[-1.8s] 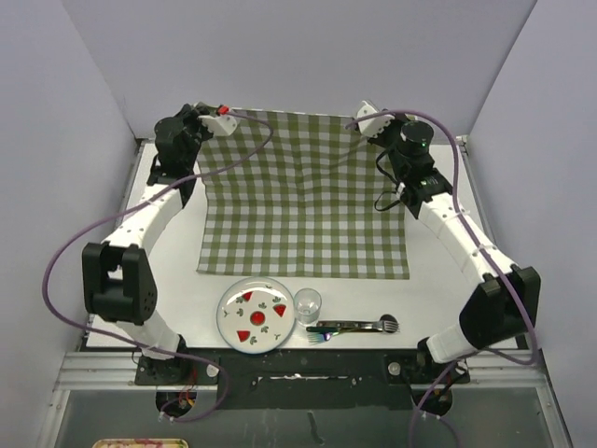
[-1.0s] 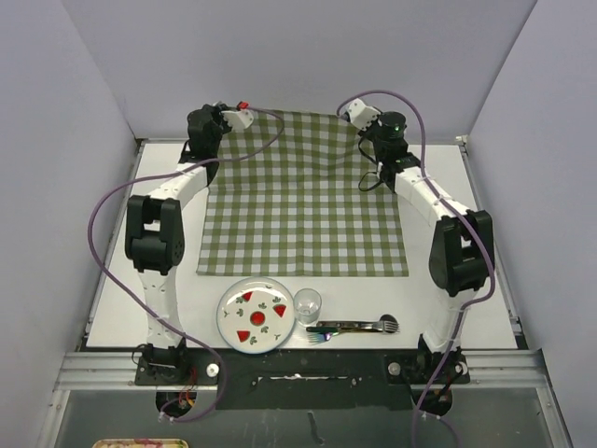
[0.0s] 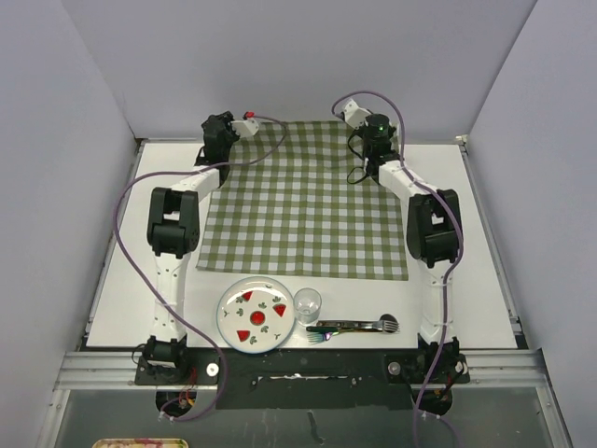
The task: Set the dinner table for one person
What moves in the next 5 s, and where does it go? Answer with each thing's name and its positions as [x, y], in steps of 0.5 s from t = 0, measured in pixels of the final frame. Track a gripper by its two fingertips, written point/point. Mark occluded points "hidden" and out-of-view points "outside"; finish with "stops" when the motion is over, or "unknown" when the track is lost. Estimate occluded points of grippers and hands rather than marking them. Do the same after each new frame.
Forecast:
robot's left gripper: [212, 115]/[217, 122] [207, 98]/[216, 107] [212, 119]/[220, 129] [219, 137]/[227, 147] [212, 176]/[221, 183] [221, 204]/[228, 209] [223, 217]/[228, 221] [220, 230]/[224, 235] [220, 246]/[223, 250] [221, 240]/[224, 244] [231, 212]/[234, 214]
robot's right gripper: [385, 122]/[385, 122] [386, 120]/[387, 119] [380, 121]/[387, 115] [378, 148]/[381, 146] [375, 166]/[375, 166] [366, 193]/[366, 193] [360, 192]/[360, 192] [359, 201]/[359, 201] [356, 205]/[356, 205] [355, 212]/[355, 212] [351, 215]/[351, 215]

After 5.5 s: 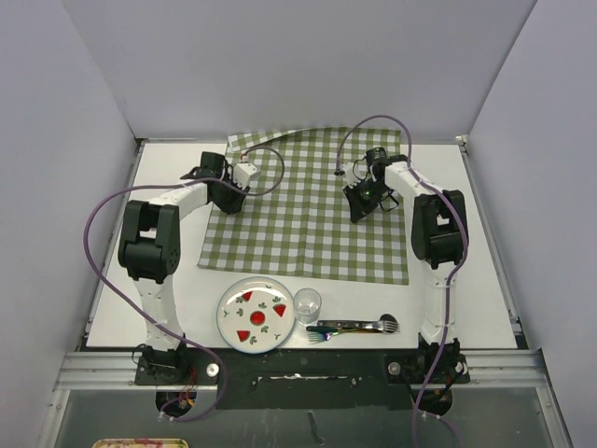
robot's left gripper: [238, 207]/[240, 209] [235, 223]/[236, 225] [228, 245]/[230, 247] [217, 225]/[226, 236] [200, 247]/[213, 258] [197, 261]/[210, 267] [197, 268]/[210, 272] [196, 272]/[209, 276] [197, 267]/[210, 271] [199, 266]/[211, 269] [202, 267]/[206, 268]
robot's right gripper: [351, 222]/[351, 222] [354, 227]/[354, 227] [355, 225]/[355, 225] [367, 211]/[367, 211] [394, 225]/[395, 225] [416, 230]/[417, 230] [425, 233]/[426, 233] stops

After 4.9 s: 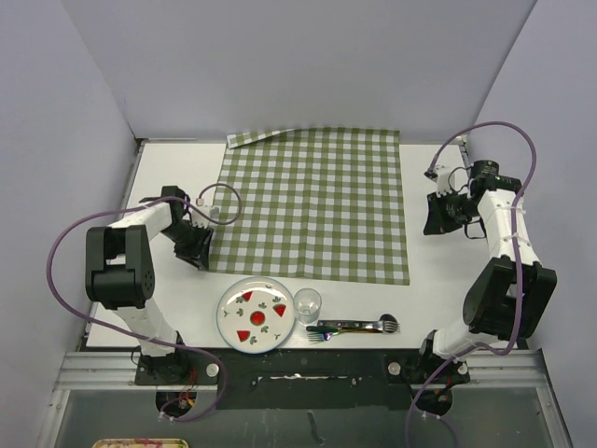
robot's left gripper: [202, 267]/[207, 268] [204, 269]/[204, 269] [200, 273]/[200, 273] [198, 279]/[198, 279] [198, 279]/[198, 279] [198, 279]/[198, 279] [197, 279]/[197, 279] [198, 280]/[198, 280] [198, 280]/[198, 280] [196, 282]/[196, 282] [192, 280]/[192, 280]
robot's right gripper: [424, 234]/[424, 234] [424, 236]/[424, 236] [423, 253]/[423, 253] [420, 265]/[421, 264] [417, 272]/[421, 271] [407, 276]/[411, 276] [407, 278]/[411, 277] [405, 281]/[410, 280] [404, 280]/[404, 280] [407, 278]/[407, 278] [412, 276]/[412, 276]

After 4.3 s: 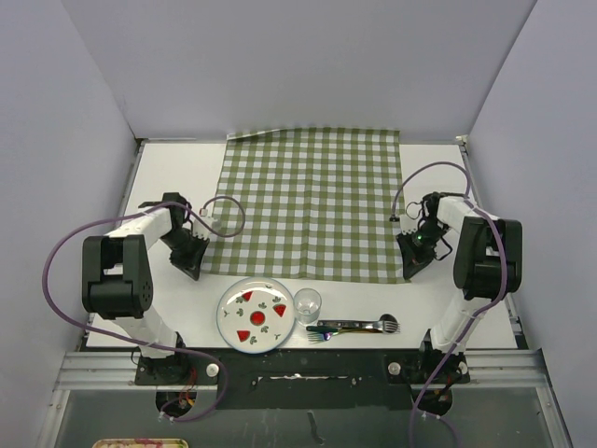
green checkered cloth: [310, 206] [312, 207] [315, 208] [316, 210] [316, 210] [315, 211] [315, 212] [316, 212] [318, 213] stops
robot's left gripper: [198, 279]/[198, 279] [192, 281]/[192, 281] [198, 278]/[198, 278] [216, 261]/[216, 261] [220, 265]/[220, 265] [216, 275]/[216, 275] [205, 295]/[205, 295] [208, 258]/[208, 258] [212, 249]/[212, 249] [213, 239]/[213, 239] [221, 234]/[221, 234]
robot's right gripper: [404, 280]/[404, 280] [411, 275]/[411, 275] [416, 276]/[416, 276] [418, 278]/[418, 278] [418, 278]/[418, 278] [420, 271]/[420, 271] [422, 272]/[422, 272] [422, 272]/[422, 272] [429, 271]/[429, 271] [427, 272]/[431, 271] [415, 257]/[418, 255]

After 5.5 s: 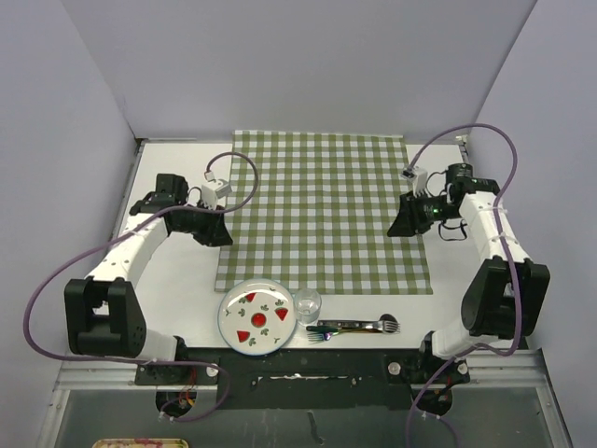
clear drinking glass: [307, 305] [307, 305] [307, 305] [307, 305] [307, 305] [307, 305] [307, 306] [305, 311] [304, 311] [304, 302] [309, 287]
robot's left gripper: [231, 241]/[232, 242] [223, 238]/[225, 240] [184, 222]/[187, 223] [165, 229]/[169, 230] [155, 235]/[158, 236] [139, 224]/[143, 225] [137, 220]/[141, 221] [139, 220]/[143, 221] [142, 222]/[146, 223] [143, 220]/[147, 221] [146, 218]/[149, 219]
robot's right gripper: [387, 235]/[390, 233] [353, 244]/[357, 240] [340, 257]/[344, 249] [325, 276]/[328, 267] [317, 291]/[319, 281] [311, 299]/[312, 288] [308, 304]/[310, 294] [308, 305]/[308, 302] [305, 304]/[305, 301] [307, 293]/[307, 290] [311, 281]/[311, 278]

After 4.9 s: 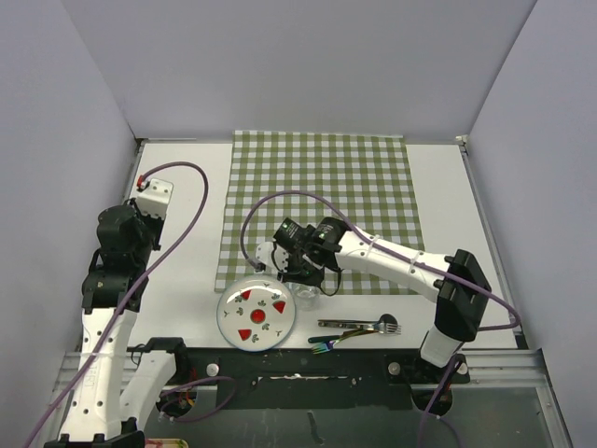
clear drinking glass: [305, 292] [324, 257] [338, 208] [351, 181] [364, 170] [372, 166] [376, 164] stops
robot's left gripper: [146, 218]/[149, 219] [150, 218]/[154, 219] [157, 215]/[161, 216] [162, 214]/[165, 215] [166, 215]/[169, 216] [169, 219]/[172, 220] [171, 222]/[173, 223] [173, 223]/[175, 224] [177, 224]/[179, 225] [180, 226]/[182, 227] [182, 228]/[184, 229]
robot's right gripper: [309, 284]/[309, 281] [340, 244]/[341, 241] [348, 196]/[349, 194] [364, 158]/[366, 156] [375, 165]/[377, 163] [387, 160]/[389, 158] [388, 160]/[391, 158] [390, 160]/[392, 159] [386, 163]/[388, 162] stops

